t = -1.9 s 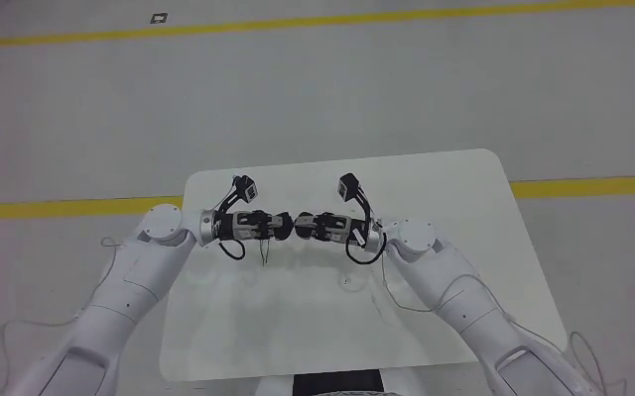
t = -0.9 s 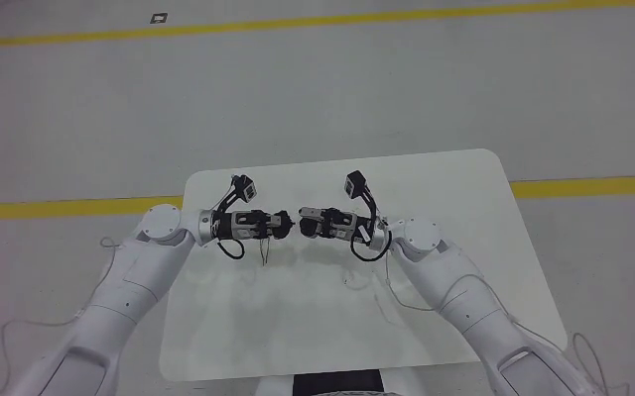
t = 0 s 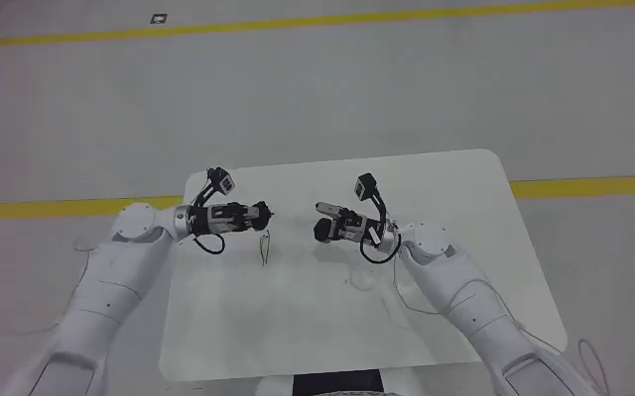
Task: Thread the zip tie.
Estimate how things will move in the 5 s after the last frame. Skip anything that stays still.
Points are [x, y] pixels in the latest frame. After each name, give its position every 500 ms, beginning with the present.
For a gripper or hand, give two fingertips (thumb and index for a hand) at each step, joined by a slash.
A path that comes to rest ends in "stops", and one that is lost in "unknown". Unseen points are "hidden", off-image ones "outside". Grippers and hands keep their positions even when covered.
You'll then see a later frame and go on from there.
black zip tie: [270, 214] [216, 195] [207, 190] stops
robot's left gripper: [267, 207]/[267, 207] [214, 188]/[213, 187] [204, 183]/[204, 183] stops
robot's right gripper: [317, 199]/[313, 225] [317, 199]/[313, 225] [264, 212]/[289, 230] [246, 226]/[289, 235] [233, 237]/[282, 233] [228, 237]/[277, 235] [218, 245]/[272, 238] [216, 247]/[270, 244] [219, 245]/[272, 243] [223, 241]/[275, 240] [220, 237]/[272, 235]

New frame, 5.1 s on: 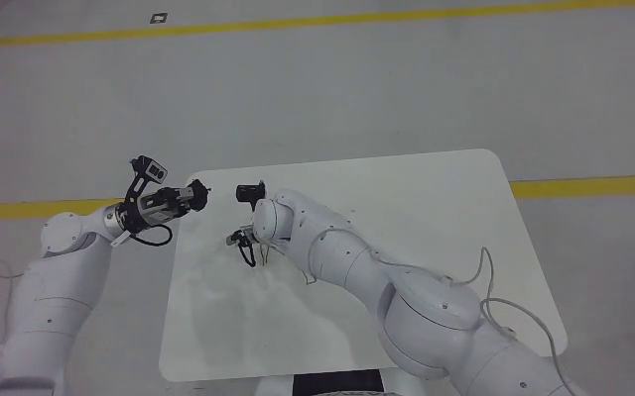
robot's right gripper: [220, 237]/[272, 235] [217, 239]/[268, 237] [227, 241]/[277, 239] [237, 238]/[287, 234] [236, 235]/[285, 232] [252, 231]/[280, 230] [258, 231]/[282, 229] [266, 234]/[285, 232] [268, 237]/[284, 234] [276, 234]/[291, 231] [277, 237]/[291, 233]

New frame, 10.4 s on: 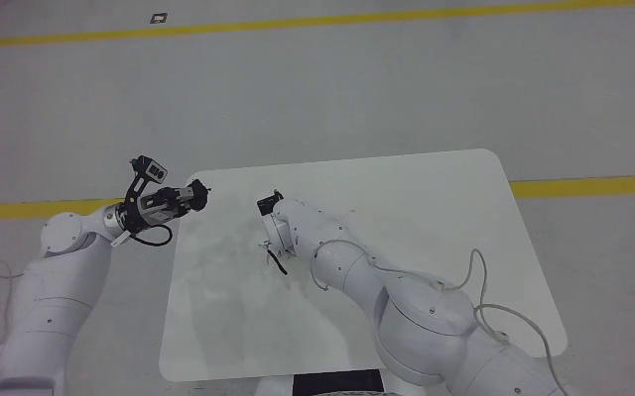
black zip tie: [268, 247] [268, 249] [268, 251] [269, 253] [268, 254] [269, 254] [265, 249] [262, 240] [257, 231] [259, 220] [262, 210]
robot's right gripper: [288, 241]/[288, 241] [280, 243]/[294, 238] [284, 245]/[294, 240] [283, 246]/[296, 240] [283, 248]/[296, 242] [290, 245]/[290, 245] [286, 241]/[286, 240] [281, 232]/[281, 232] [274, 223]/[274, 223] [263, 208]/[263, 208] [264, 206]/[265, 206]

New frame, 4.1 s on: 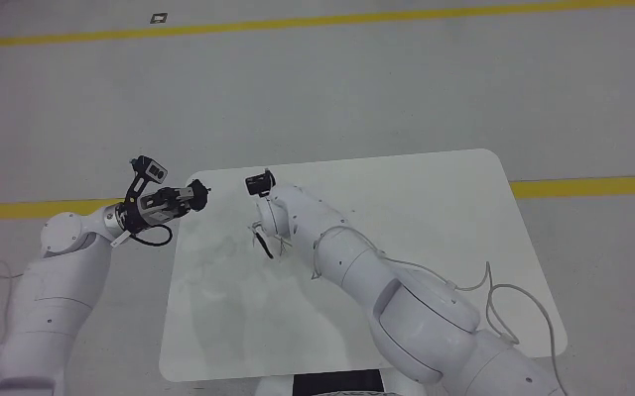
black zip tie: [207, 190] [207, 190] [207, 190] [207, 190] [207, 190] [207, 190] [207, 190] [212, 192] [224, 193] [226, 193] [231, 196]
black zip tie: [256, 229] [259, 218] [262, 207] [266, 198] [270, 194] [273, 190] [262, 173] [253, 170] [245, 174] [241, 175] [235, 176]
robot's left gripper: [204, 183]/[204, 183] [204, 183]/[204, 183] [204, 183]/[204, 183] [204, 183]/[204, 183] [204, 183]/[204, 183] [204, 183]/[204, 183] [204, 183]/[204, 183] [209, 185]/[209, 185] [222, 186]/[222, 186] [222, 186]/[222, 186] [228, 188]/[228, 188]
robot's right gripper: [272, 221]/[273, 221] [263, 209]/[263, 209] [268, 201]/[268, 201] [270, 186]/[271, 186] [273, 191]/[273, 191] [270, 190]/[271, 190] [259, 174]/[260, 174] [251, 171]/[251, 171] [244, 173]/[244, 173] [237, 176]/[238, 175] [233, 175]/[233, 175]

